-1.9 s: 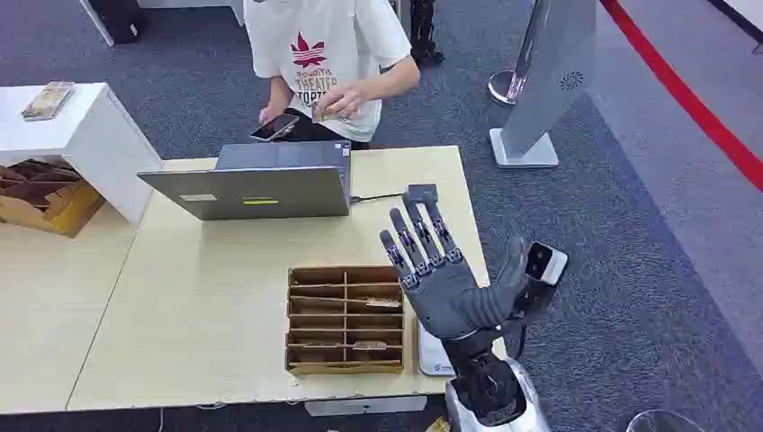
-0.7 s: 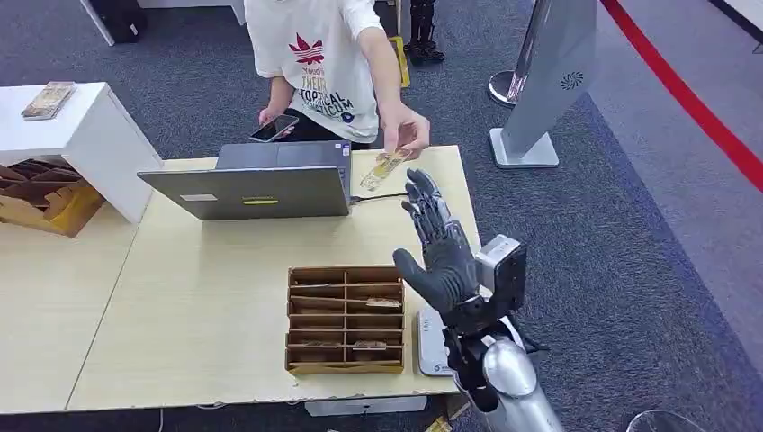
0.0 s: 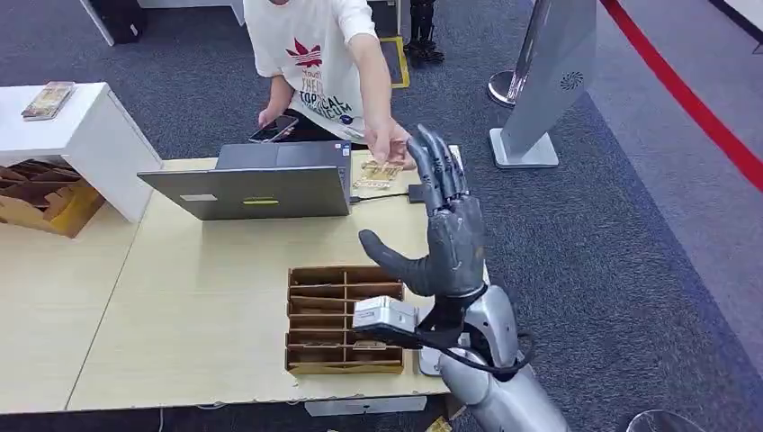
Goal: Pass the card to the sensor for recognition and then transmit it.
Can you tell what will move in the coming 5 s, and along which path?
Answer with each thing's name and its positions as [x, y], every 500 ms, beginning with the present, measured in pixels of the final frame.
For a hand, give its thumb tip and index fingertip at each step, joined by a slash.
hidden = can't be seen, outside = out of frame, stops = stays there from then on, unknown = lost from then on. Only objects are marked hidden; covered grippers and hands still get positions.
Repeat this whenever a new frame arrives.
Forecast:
gold patterned card: [378, 174] [360, 193] [359, 195] [364, 197] [368, 207] [378, 210] [395, 216] [433, 243] [456, 268] [460, 285] [465, 302]
grey robot hand: [362, 234]/[410, 141] [355, 219]/[359, 138] [361, 204]/[356, 171] [368, 201]/[362, 190] [376, 207]/[372, 194] [391, 207]/[388, 192] [410, 214]/[410, 198] [448, 242]/[452, 228] [469, 266]/[474, 253] [472, 282]/[476, 267] [476, 298]/[478, 280]
human hand on the right: [380, 162]/[389, 171] [359, 179]/[353, 181] [361, 180]/[364, 184] [363, 181]/[377, 184] [361, 176]/[374, 181] [358, 177]/[368, 184] [356, 181]/[366, 188] stops

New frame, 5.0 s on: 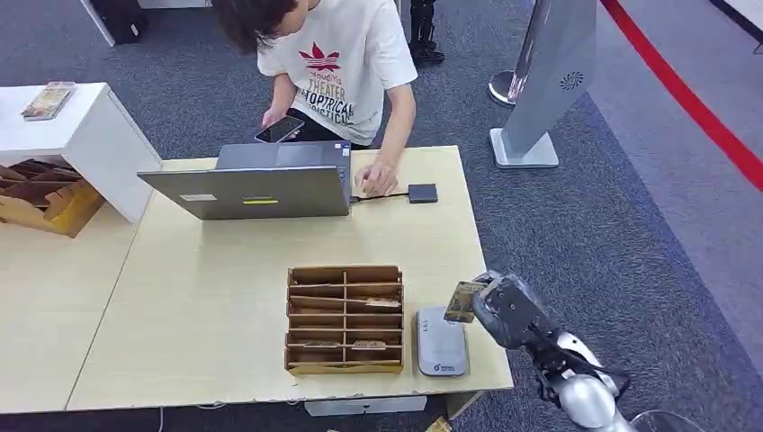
gold patterned card: [465, 302] [451, 312] [438, 322] [449, 332] [453, 337] [453, 338] [453, 338] stops
grey robot hand: [476, 298]/[478, 280] [459, 306]/[460, 289] [442, 313]/[441, 297] [451, 318]/[450, 301] [454, 321]/[455, 303] [455, 322]/[457, 304] [455, 322]/[456, 304] [453, 321]/[453, 305] [451, 321]/[451, 306] stops

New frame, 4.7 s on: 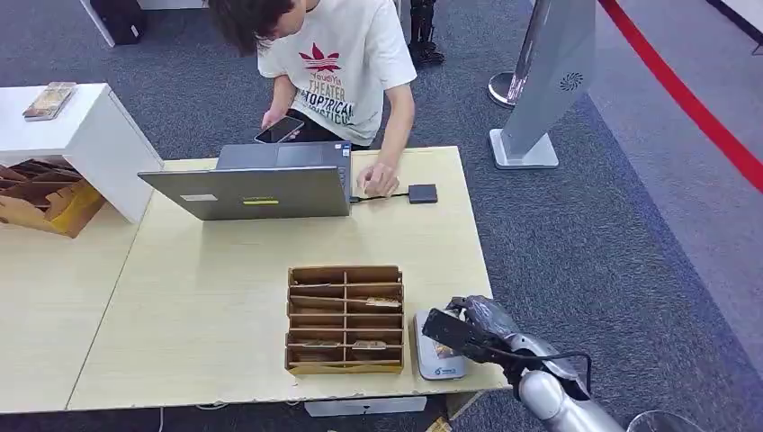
gold patterned card: [447, 339] [447, 339] [447, 340] [447, 340] [447, 340] [447, 340] [447, 340] [447, 340] [447, 340] [447, 340] [447, 323]

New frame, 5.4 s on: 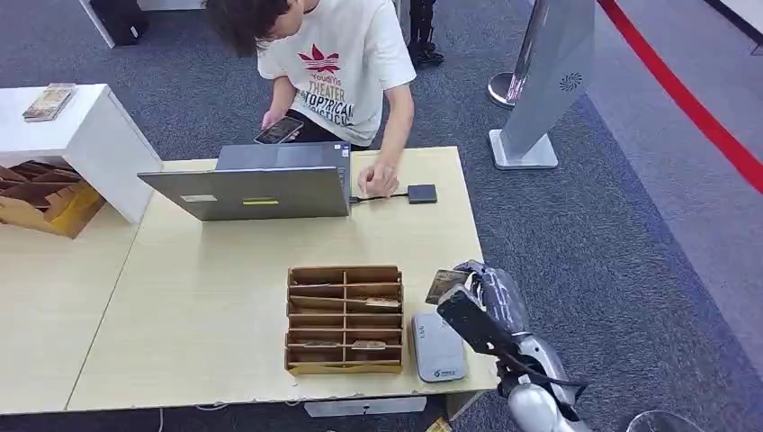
gold patterned card: [447, 288] [492, 252] [489, 228] [378, 144] [368, 119] hidden [386, 181] [389, 183] stops
grey robot hand: [458, 289]/[455, 270] [507, 258]/[510, 241] [505, 235]/[507, 220] [395, 144]/[398, 123] [376, 123]/[379, 103] [338, 165]/[352, 117] [298, 247]/[315, 169] [330, 302]/[340, 232] [349, 311]/[350, 272] [349, 314]/[344, 291] [341, 318]/[334, 289]
human hand on the right: [360, 186]/[367, 192] [360, 185]/[367, 191] [362, 186]/[370, 192] [364, 178]/[372, 183] [367, 115]/[376, 124] [375, 158]/[382, 166] [379, 180]/[387, 187] [381, 188]/[390, 193] stops

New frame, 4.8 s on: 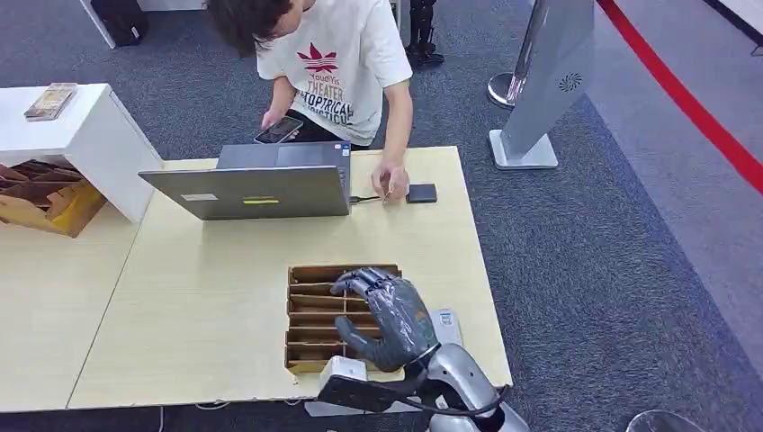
grey robot hand: [339, 320]/[331, 290] [344, 315]/[337, 288] [350, 311]/[344, 288] [363, 305]/[359, 285] [376, 295]/[373, 276] [381, 288]/[379, 264] [387, 280]/[385, 253] [385, 284]/[383, 253] [379, 296]/[376, 262] [373, 308]/[370, 271] [382, 301]/[379, 265]

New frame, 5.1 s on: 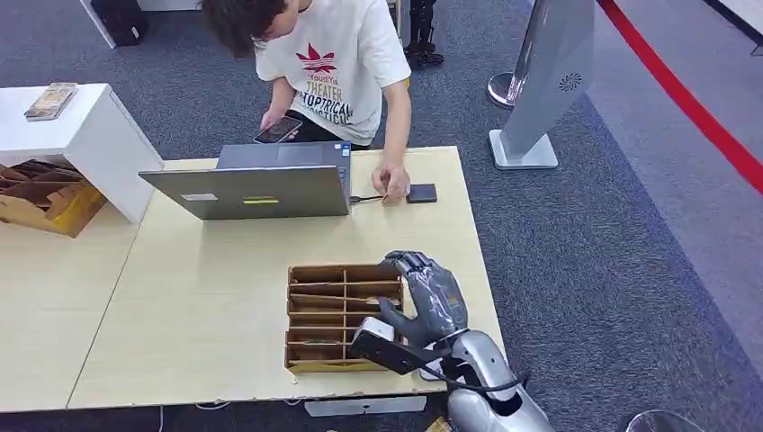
gold patterned card: [389, 189] [387, 186] [380, 177] [377, 174] [377, 174] [377, 174] [377, 174] [374, 172] [374, 172] [374, 172] hidden
yellow-brown printed card: [383, 303] [383, 303] [383, 303] [383, 303] [385, 300] [415, 267] [445, 235] [453, 222] [392, 166] [369, 126] hidden
grey robot hand: [383, 301]/[380, 265] [380, 298]/[380, 260] [377, 314]/[373, 280] [380, 314]/[376, 282] [389, 304]/[386, 295] [428, 275]/[429, 263] [468, 246]/[473, 232] [480, 233]/[486, 218] [407, 173]/[407, 159] [377, 132]/[376, 118] [352, 164]/[339, 113]
human hand on the right: [381, 191]/[390, 197] [383, 189]/[391, 195] [370, 171]/[377, 184] [366, 171]/[374, 181] [366, 171]/[373, 180] [367, 169]/[374, 179] [368, 168]/[374, 178] [373, 161]/[384, 167] [385, 155]/[376, 178] [364, 122]/[358, 137] [367, 121]/[364, 133]

